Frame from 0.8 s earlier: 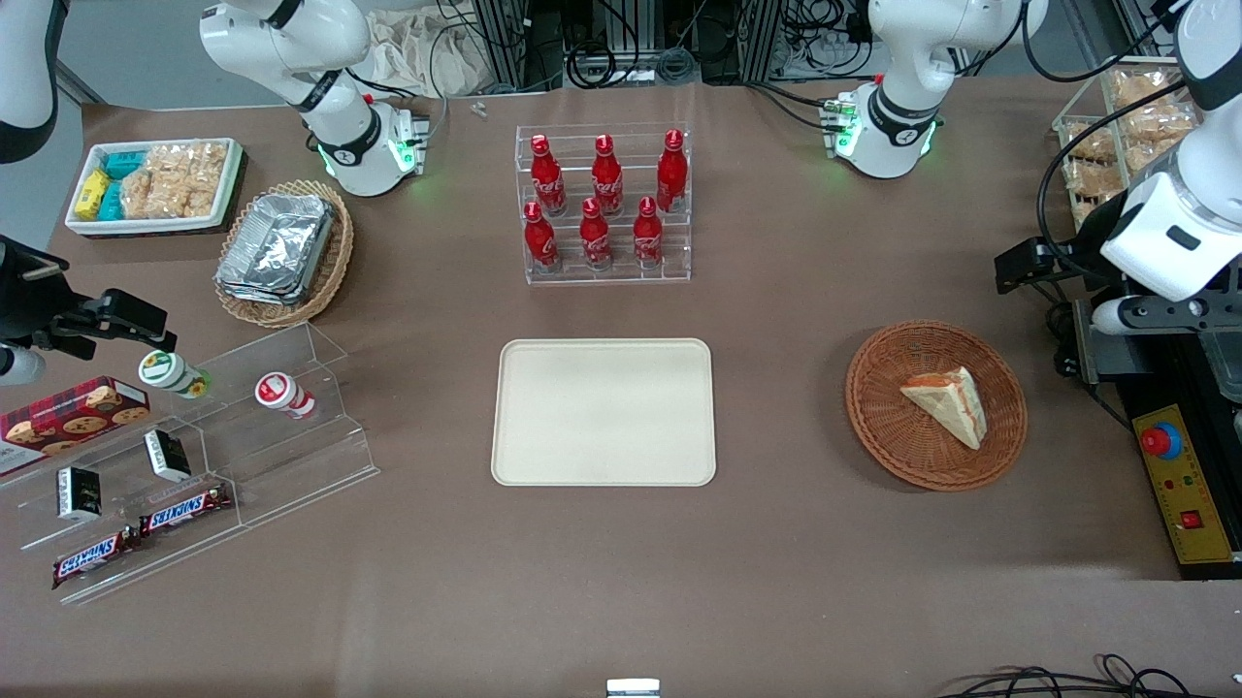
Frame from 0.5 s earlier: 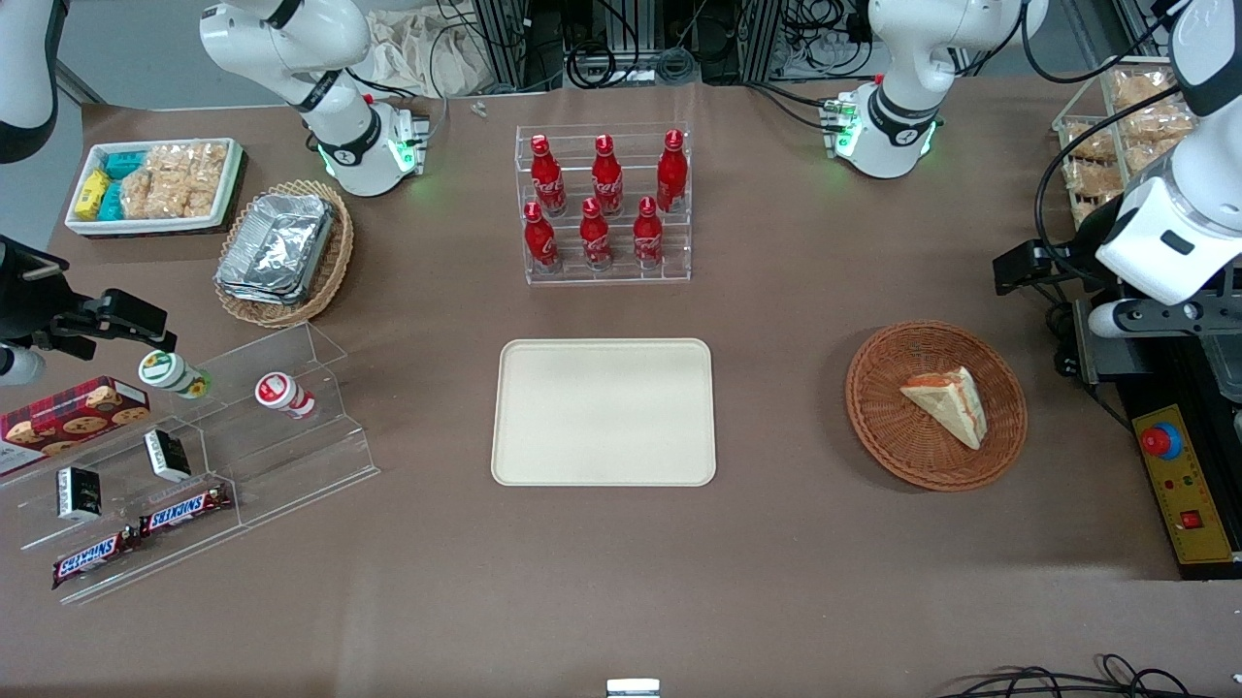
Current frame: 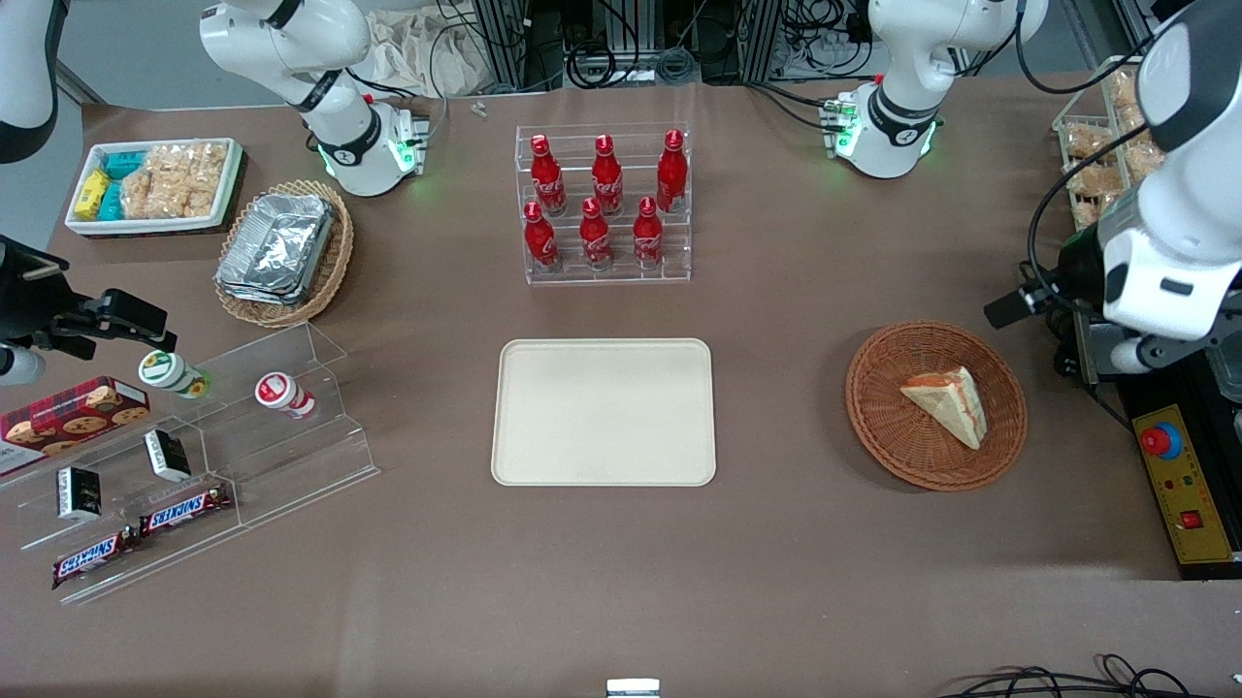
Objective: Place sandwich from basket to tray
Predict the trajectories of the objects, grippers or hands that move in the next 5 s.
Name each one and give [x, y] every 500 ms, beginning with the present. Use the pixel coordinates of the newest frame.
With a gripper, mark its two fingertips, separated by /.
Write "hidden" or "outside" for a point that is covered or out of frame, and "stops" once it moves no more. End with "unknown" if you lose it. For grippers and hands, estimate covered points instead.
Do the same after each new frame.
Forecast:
triangular sandwich: [947, 403] [947, 403] [947, 403] [946, 403] [922, 389] [898, 375] [860, 362] [719, 385] [692, 401] stops
right gripper: [986, 306]/[996, 326] [972, 370]/[984, 388] [952, 384]/[964, 402] [933, 397]/[944, 414] [906, 375]/[922, 392] [880, 354]/[900, 370] [841, 332]/[864, 348] [706, 374]/[729, 378] [678, 403]/[706, 403] [713, 403]/[736, 408] [758, 399]/[773, 410]

